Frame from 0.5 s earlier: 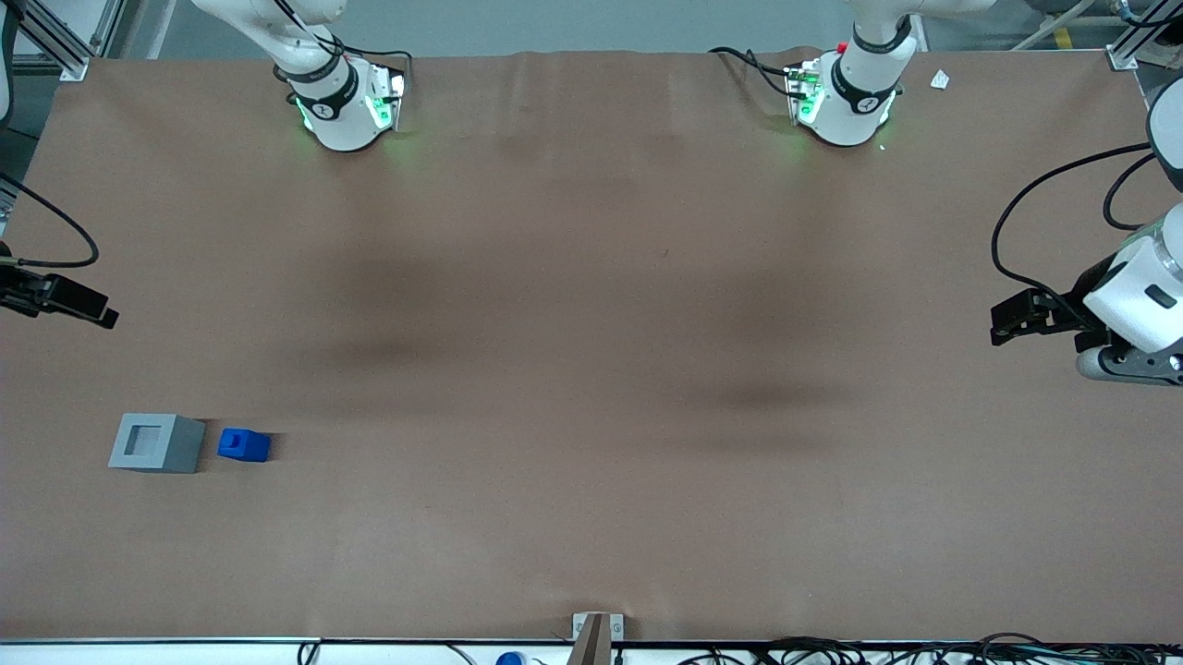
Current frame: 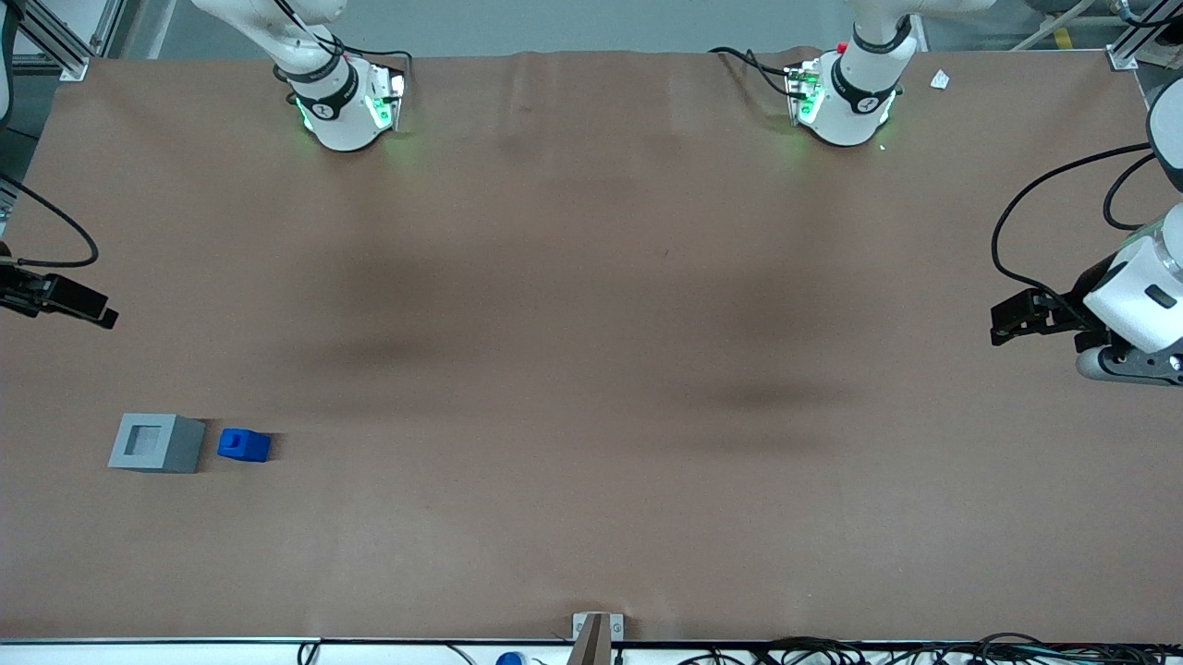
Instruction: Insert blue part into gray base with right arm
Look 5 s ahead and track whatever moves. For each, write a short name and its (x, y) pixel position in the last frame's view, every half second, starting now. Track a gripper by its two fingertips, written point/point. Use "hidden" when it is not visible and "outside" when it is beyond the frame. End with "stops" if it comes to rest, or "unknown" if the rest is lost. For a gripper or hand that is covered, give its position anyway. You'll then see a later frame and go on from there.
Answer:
blue block part: (244, 445) (244, 445) (244, 445) (244, 446) (245, 446) (241, 445) (211, 430) (138, 420) (131, 426) (129, 433) (128, 436)
gripper: (40, 312)/(110, 321) (84, 348)/(148, 358) (168, 416)/(222, 425) (201, 442)/(251, 450) (215, 445)/(261, 452) (231, 447)/(257, 451) (204, 432)/(231, 434) (109, 423)/(139, 423) (111, 434)/(140, 434) (108, 440)/(138, 440) (110, 444)/(138, 445)

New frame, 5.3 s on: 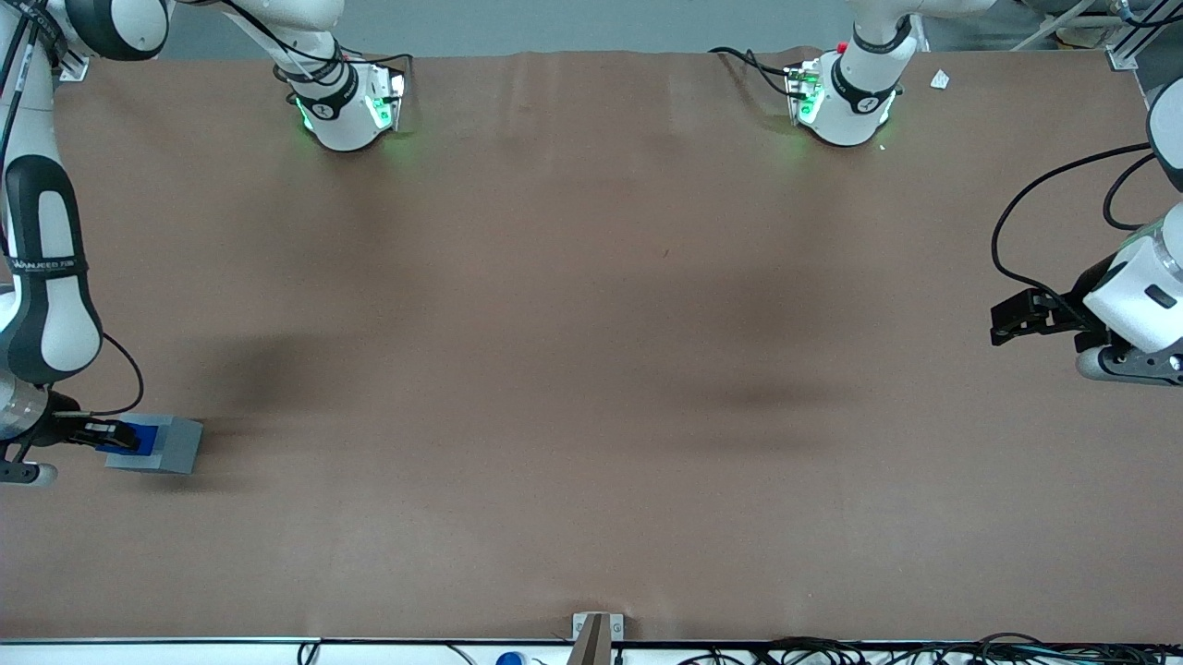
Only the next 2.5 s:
gripper: (111, 445)/(139, 446) (92, 444)/(142, 445) (30, 363)/(91, 362) (72, 280)/(141, 287) (80, 270)/(152, 275) (73, 260)/(147, 265)

